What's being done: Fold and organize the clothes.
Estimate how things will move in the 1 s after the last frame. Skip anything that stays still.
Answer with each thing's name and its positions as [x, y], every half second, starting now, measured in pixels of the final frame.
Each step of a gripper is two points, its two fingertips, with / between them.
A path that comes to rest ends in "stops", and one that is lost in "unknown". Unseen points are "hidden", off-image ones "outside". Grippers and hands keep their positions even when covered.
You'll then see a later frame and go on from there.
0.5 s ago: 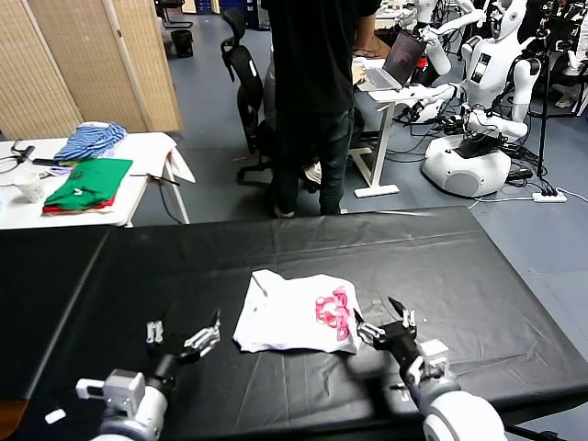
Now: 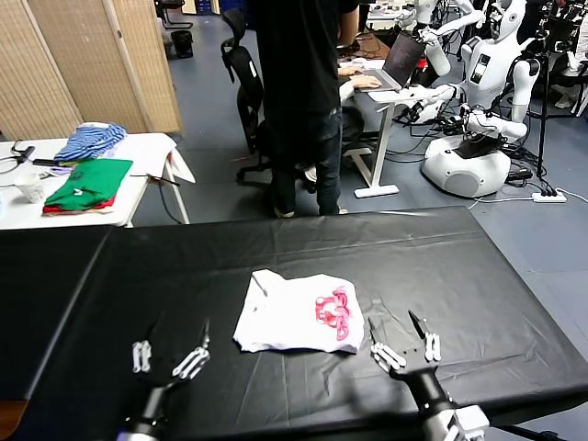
robot's left gripper: [168, 312]/[214, 318] [154, 326]/[202, 327] [158, 322]/[206, 325]
robot's right gripper: [409, 307]/[369, 315] [414, 324]/[372, 329] [410, 330]/[368, 336]

